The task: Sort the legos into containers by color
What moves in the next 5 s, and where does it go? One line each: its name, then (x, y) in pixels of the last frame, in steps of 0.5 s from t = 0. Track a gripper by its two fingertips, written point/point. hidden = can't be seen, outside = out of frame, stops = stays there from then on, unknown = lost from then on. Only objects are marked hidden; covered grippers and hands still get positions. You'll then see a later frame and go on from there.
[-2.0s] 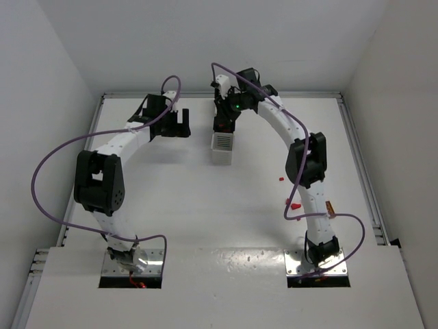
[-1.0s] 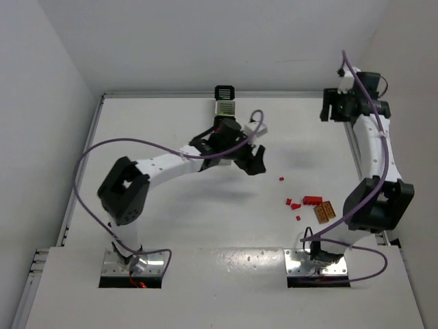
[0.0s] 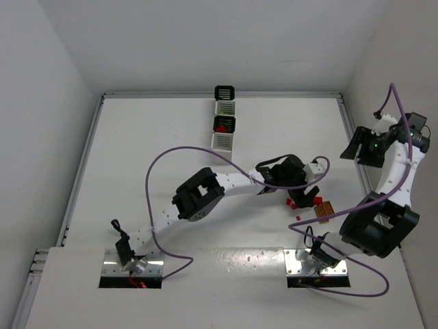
large red lego brick: (313, 200) (280, 162) (246, 123) (224, 105) (219, 115) (219, 123) (224, 126) stops
small square red lego: (288, 202) (283, 202) (277, 203) stops
robot's left gripper: (306, 191)/(314, 206) (303, 197)/(305, 201) (268, 154)/(271, 158) (204, 112)/(209, 114) (211, 113)/(215, 115) (210, 127)/(214, 130) (214, 123)/(221, 128) (208, 115)/(219, 122) (181, 123)/(194, 127) (170, 121)/(182, 124) (164, 130)/(177, 133)
robot's right gripper: (342, 156)/(358, 161) (338, 157)/(350, 162) (323, 169)/(332, 170) (315, 177)/(324, 176) (320, 173)/(328, 171) (311, 187)/(318, 184) (307, 189)/(315, 184) (304, 206)/(308, 196) (297, 212)/(297, 198) (291, 210)/(290, 200) (282, 189)/(282, 186)

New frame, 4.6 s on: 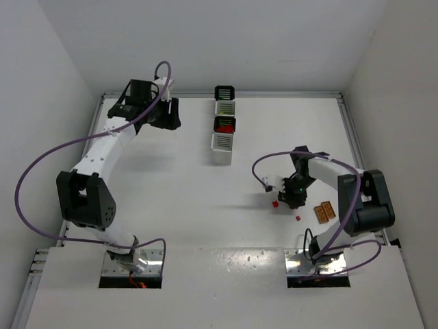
robot's left gripper: (167, 121)/(180, 124) (163, 134)/(176, 136) (162, 146)/(175, 149) (163, 143)/(176, 147) (170, 138)/(183, 143) (236, 164)/(244, 174) (275, 193)/(281, 204) (272, 196)/(279, 207) (274, 200)/(277, 204) (245, 125)/(249, 127) (226, 106)/(230, 108)
robot's right gripper: (291, 208)/(290, 200) (271, 167)/(272, 164) (223, 112)/(224, 110) (214, 118)/(216, 116) (215, 120)/(223, 114) (289, 109)/(300, 107) (321, 144)/(331, 146) (319, 143)/(329, 146) (317, 144)/(327, 146) (304, 145)/(313, 146) (291, 159)/(299, 158)

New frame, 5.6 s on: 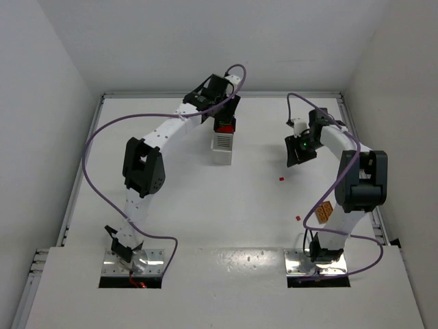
robot's left gripper: (219, 112)/(231, 118) (216, 113)/(229, 119) (186, 101)/(202, 105) (170, 101)/(188, 104) (168, 102)/(186, 104) (167, 102)/(185, 104) (160, 106)/(183, 109) (152, 110)/(175, 110) (159, 115)/(181, 116) (206, 147)/(222, 156) (278, 187)/(290, 202)
robot's right gripper: (288, 166)/(297, 163) (285, 173)/(294, 169) (280, 176)/(288, 171) (278, 181)/(286, 177) (279, 179)/(285, 176) (277, 174)/(280, 173) (240, 104)/(242, 102) (219, 121)/(221, 120) (217, 123)/(225, 117) (279, 117)/(286, 114) (334, 168)/(343, 169)

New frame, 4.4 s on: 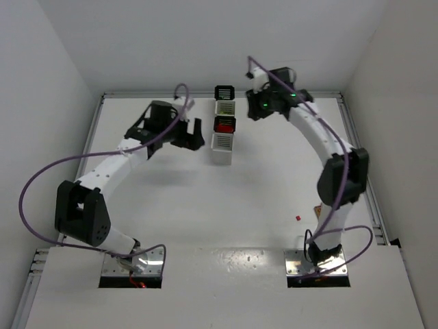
robot's left gripper: (186, 137)/(205, 143) (272, 182)/(284, 197) (288, 208)/(298, 221) (295, 216)/(301, 228) (300, 213)/(305, 221) (299, 212)/(304, 220) (297, 212)/(301, 219) (295, 213)/(298, 217) (291, 208)/(293, 210) (252, 135)/(254, 136) (224, 109)/(226, 110)
robot's right gripper: (251, 115)/(258, 112) (327, 168)/(335, 168) (338, 167)/(348, 169) (335, 162)/(344, 165) (334, 161)/(343, 164) (333, 161)/(342, 164) (333, 161)/(341, 164) (332, 160)/(340, 163) (331, 161)/(339, 164) (322, 162)/(330, 165) (314, 165)/(322, 166)

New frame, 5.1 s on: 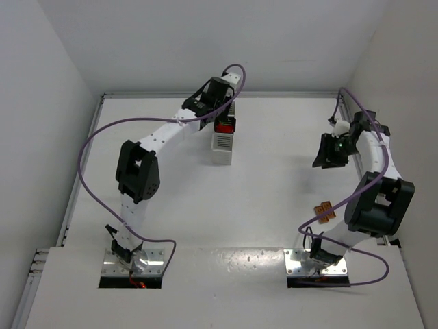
flat orange lego plate: (328, 210) (328, 210) (328, 210) (328, 210) (328, 210) hidden (307, 184) hidden (308, 184) (309, 182) (301, 173)
robot's left gripper: (223, 110)/(226, 112) (224, 117)/(226, 119) (219, 119)/(230, 123) (208, 113)/(220, 117) (199, 109)/(211, 112) (189, 121)/(201, 122) (190, 123)/(202, 124) (188, 120)/(203, 121) (183, 117)/(199, 119) (177, 120)/(194, 121) (176, 119)/(192, 121)
robot's right gripper: (313, 166)/(321, 167) (312, 167)/(320, 168) (313, 173)/(321, 174) (333, 198)/(339, 194) (346, 224)/(350, 218) (334, 221)/(338, 215) (305, 187)/(308, 181) (307, 194)/(319, 183) (300, 187)/(313, 176) (302, 180)/(307, 175) (299, 175)/(303, 171)

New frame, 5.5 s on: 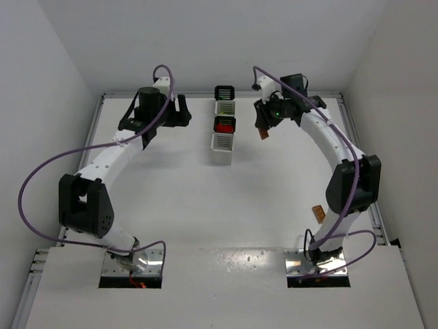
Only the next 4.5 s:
robot's left gripper: (173, 114)/(190, 115) (161, 114)/(180, 112) (163, 115)/(181, 113) (164, 115)/(182, 115) (180, 118)/(199, 121) (181, 117)/(201, 119) (179, 118)/(200, 120) (178, 118)/(199, 120) (179, 115)/(199, 116) (180, 114)/(200, 115)
robot's right gripper: (256, 124)/(261, 120) (218, 133)/(222, 128) (216, 134)/(221, 128) (232, 132)/(239, 123) (299, 181)/(314, 169) (318, 214)/(334, 202) (311, 210)/(327, 201) (312, 209)/(325, 202) (314, 211)/(322, 207) (315, 210)/(321, 208)

